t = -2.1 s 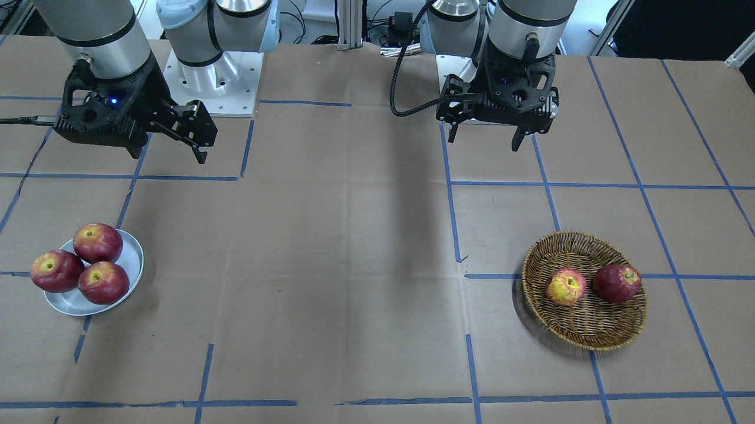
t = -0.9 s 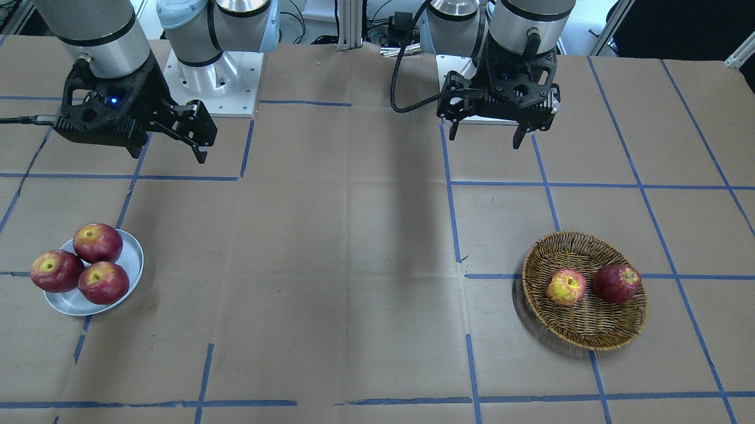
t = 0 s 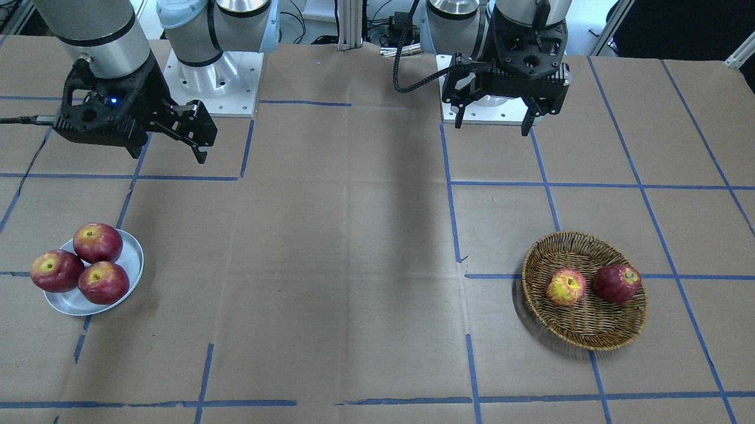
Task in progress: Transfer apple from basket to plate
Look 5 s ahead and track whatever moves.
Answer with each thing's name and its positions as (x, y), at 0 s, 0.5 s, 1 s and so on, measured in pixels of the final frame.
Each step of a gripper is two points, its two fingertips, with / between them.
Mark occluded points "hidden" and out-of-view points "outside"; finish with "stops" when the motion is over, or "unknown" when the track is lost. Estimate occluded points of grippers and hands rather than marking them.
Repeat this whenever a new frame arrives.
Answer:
robot's left gripper: (520, 133)/(460, 126) (522, 148)/(463, 142) (553, 202)/(499, 193) (580, 252)/(530, 243) (595, 281)/(548, 269) (590, 291)/(546, 278) (579, 302)/(537, 288) (575, 303)/(536, 290) (570, 300)/(547, 293) (532, 298)/(510, 294) (428, 296)/(405, 296)

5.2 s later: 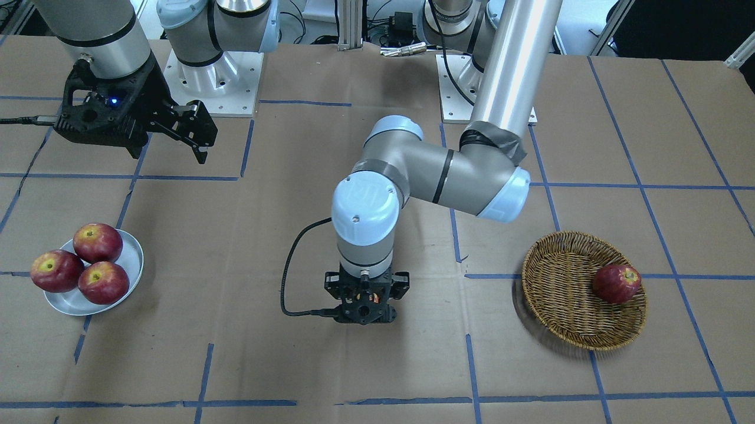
robot's left gripper: (381, 302)/(359, 302) (351, 305)/(330, 305) (352, 304)/(326, 304) (356, 305)/(322, 304) (365, 308)/(317, 306) (443, 268)/(387, 259) (539, 165)/(477, 155) (562, 112)/(503, 102) (556, 107)/(500, 99) (554, 112)/(498, 102) (555, 115)/(498, 104)
robot's right gripper: (202, 159)/(142, 154) (202, 159)/(142, 154) (202, 159)/(143, 154) (202, 159)/(143, 154) (202, 159)/(142, 155) (202, 160)/(143, 155) (202, 161)/(142, 156) (205, 167)/(145, 163) (283, 207)/(225, 204) (356, 257)/(304, 253) (367, 282)/(320, 280)

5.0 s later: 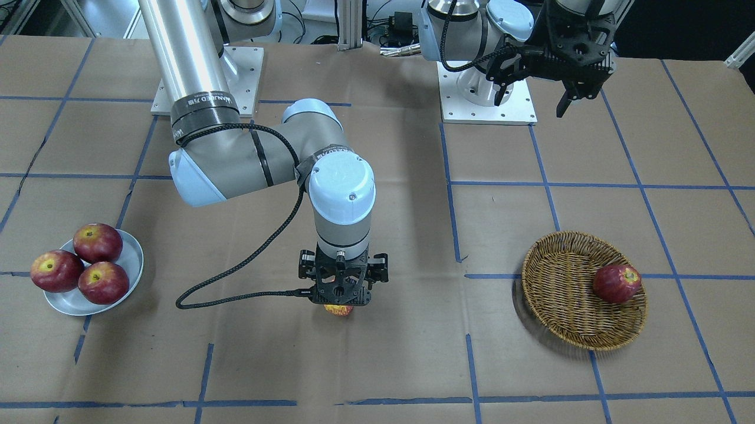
yellow-red apple: (340, 296) hidden hidden (334, 296) (252, 284) (168, 270) (87, 257) (50, 250) (60, 252) (61, 252) (70, 252)
robot's right gripper: (367, 281)/(320, 279) (362, 291)/(319, 289) (361, 295)/(321, 293) (352, 297)/(322, 296) (267, 278)/(233, 277) (115, 258)/(78, 264) (61, 241)/(26, 250) (78, 246)/(46, 253) (84, 246)/(53, 254) (86, 246)/(53, 254) (84, 243)/(31, 255)

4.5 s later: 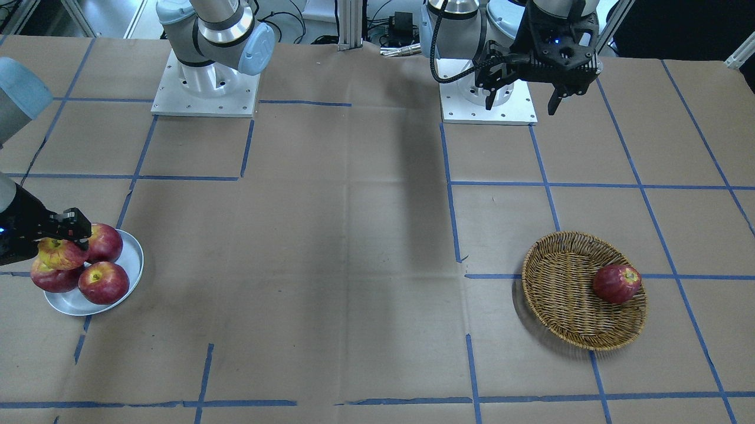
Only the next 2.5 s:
robot's right gripper: (86, 246)/(51, 254) (83, 243)/(30, 255) (101, 222)/(42, 233) (177, 169)/(118, 175) (207, 149)/(149, 151) (206, 147)/(147, 147)

